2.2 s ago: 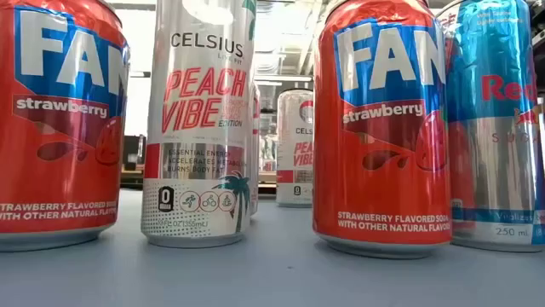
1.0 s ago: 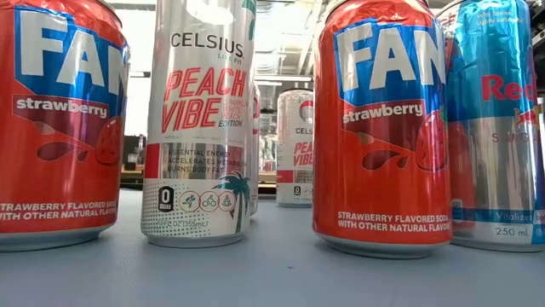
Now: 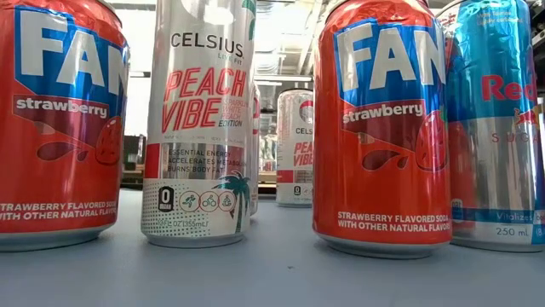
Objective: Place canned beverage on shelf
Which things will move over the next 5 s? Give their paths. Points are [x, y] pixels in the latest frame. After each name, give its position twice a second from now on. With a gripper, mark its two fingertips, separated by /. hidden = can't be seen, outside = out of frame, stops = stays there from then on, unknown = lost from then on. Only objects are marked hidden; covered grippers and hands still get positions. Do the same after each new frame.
robot's left gripper: [119, 105]/[81, 69] [119, 105]/[81, 69] [119, 105]/[81, 69] [120, 105]/[81, 69] [120, 105]/[81, 69] [120, 104]/[81, 70] [131, 105]/[103, 73] [146, 92]/[134, 70] [145, 98]/[134, 72] [147, 84]/[136, 56] [144, 53]/[136, 26]
robot's right gripper: [434, 73]/[431, 76] [434, 73]/[431, 76] [434, 73]/[431, 76] [434, 73]/[431, 76] [434, 73]/[431, 76] [433, 70]/[430, 73] [434, 51]/[431, 56] [430, 52]/[428, 57] [440, 2]/[431, 19] [414, 5]/[411, 19] outside/[383, 10]

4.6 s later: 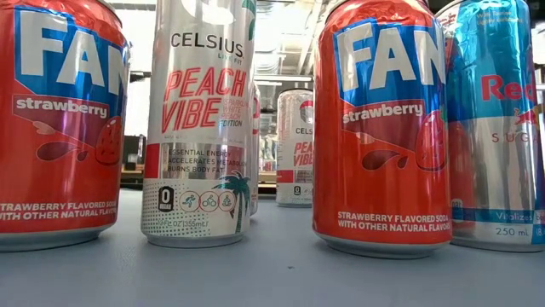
robot's left gripper: [148, 65]/[136, 35] [142, 50]/[133, 23] [132, 63]/[124, 37] [132, 65]/[125, 38] stops
robot's right gripper: [406, 7]/[404, 20] outside/[377, 10] [328, 4]/[330, 17] [291, 41]/[293, 49] [292, 63]/[289, 71] [293, 87]/[289, 93] [294, 89]/[290, 96] [298, 106]/[293, 113] [295, 108]/[289, 115] [295, 115]/[288, 121] [293, 123]/[288, 128]

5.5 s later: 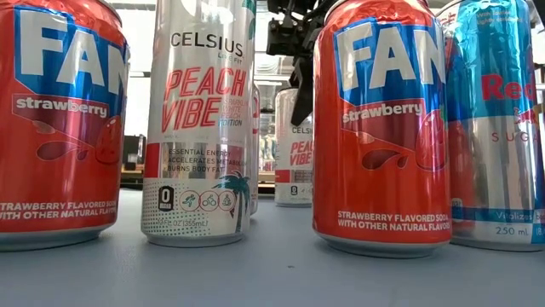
white Celsius Peach Vibe can: [296, 148] [264, 112] [241, 92] hidden hidden hidden hidden hidden hidden hidden hidden
robot's left gripper: [132, 67]/[127, 41] [132, 67]/[127, 41] [132, 67]/[128, 42] [132, 67]/[128, 42] [132, 67]/[128, 42] [132, 67]/[129, 42] [132, 67]/[130, 43] [133, 65]/[132, 41] [137, 49]/[138, 25] stops
robot's right gripper: [292, 123]/[288, 127] [260, 82]/[268, 90] [252, 68]/[261, 77] [241, 96]/[251, 101] [241, 104]/[250, 108] [238, 121]/[247, 123] [236, 120]/[247, 123] [233, 110]/[244, 113] [253, 77]/[262, 84] [249, 113]/[250, 113] [244, 123]/[244, 123]

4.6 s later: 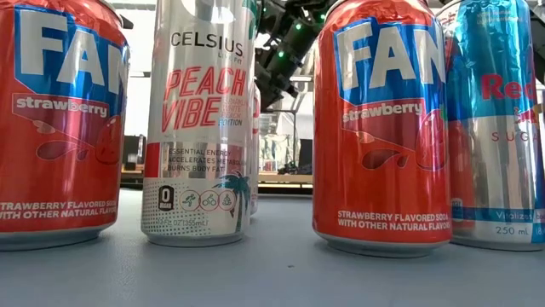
robot's left gripper: [137, 51]/[138, 27] [137, 53]/[140, 31] [142, 57]/[147, 38] [161, 33]/[169, 18] [209, 30]/[214, 19] [233, 83]/[230, 79] [236, 92]/[233, 89] [235, 93]/[230, 87] [234, 93]/[229, 88] [235, 105]/[230, 101] [234, 116]/[228, 112]
robot's right gripper: [249, 116]/[249, 116] [244, 124]/[244, 124] [236, 119]/[236, 119] [258, 66]/[258, 66] outside [352, 5]/[352, 5] [358, 7]/[358, 7] [358, 4]/[358, 4] stops

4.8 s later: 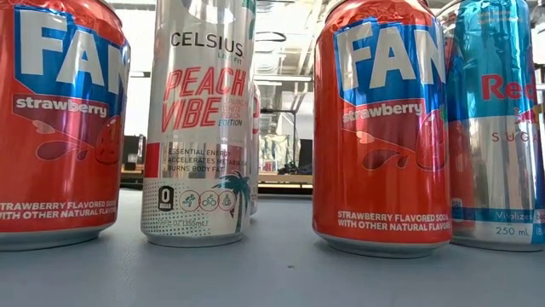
robot's left gripper: [233, 113]/[228, 109] [234, 116]/[227, 112] [233, 119]/[228, 116] [226, 122]/[221, 120] [221, 123]/[218, 122] [224, 116]/[221, 113] [229, 115]/[226, 111] [228, 115]/[225, 111] [228, 120]/[225, 117] stops

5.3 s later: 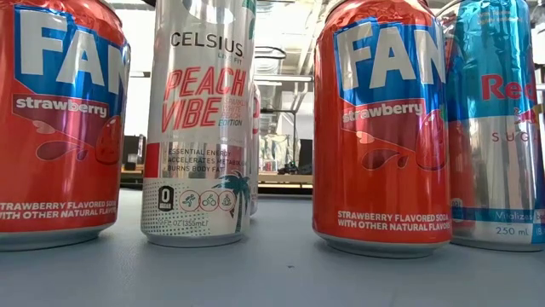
robot's left gripper: [228, 122]/[224, 121] [229, 121]/[224, 120] [243, 65]/[240, 61] outside outside outside outside outside outside outside outside
robot's right gripper: outside outside [365, 1]/[365, 1] outside outside/[302, 11] outside/[259, 29] outside outside outside outside/[203, 6] outside/[193, 32]

